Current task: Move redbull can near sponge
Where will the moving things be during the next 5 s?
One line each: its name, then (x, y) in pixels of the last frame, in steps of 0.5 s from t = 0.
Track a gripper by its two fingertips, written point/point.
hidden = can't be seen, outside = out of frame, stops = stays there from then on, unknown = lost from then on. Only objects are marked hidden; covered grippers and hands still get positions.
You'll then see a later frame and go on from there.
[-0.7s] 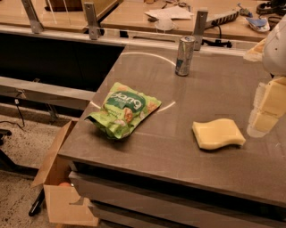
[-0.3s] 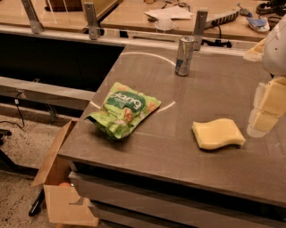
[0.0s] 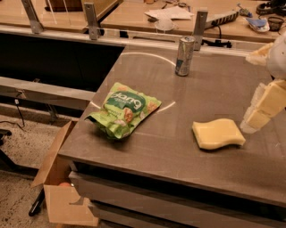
silver Red Bull can: (185, 56) (185, 56) (185, 56) (185, 56) (185, 56) (185, 56) (185, 56) (185, 56) (183, 57) (188, 56) (199, 63)
robot gripper: (245, 129)/(247, 58) (233, 113)/(254, 59) (224, 99)/(256, 56) (217, 86)/(256, 51) (206, 77)/(248, 48) (195, 70)/(235, 47) (178, 69)/(212, 49) (167, 63)/(194, 46) (167, 58)/(185, 46) (177, 52)/(187, 45) (187, 59)/(197, 52)

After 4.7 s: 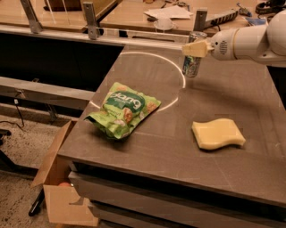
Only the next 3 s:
silver Red Bull can: (194, 54) (201, 67) (208, 80) (212, 90) (209, 97) (211, 98) (214, 99)
robot gripper: (183, 49)/(193, 43) (190, 63)/(199, 56) (196, 77)/(206, 69) (199, 89)/(209, 78) (194, 97)/(206, 83) (206, 107)/(233, 82) (219, 118)/(260, 81)

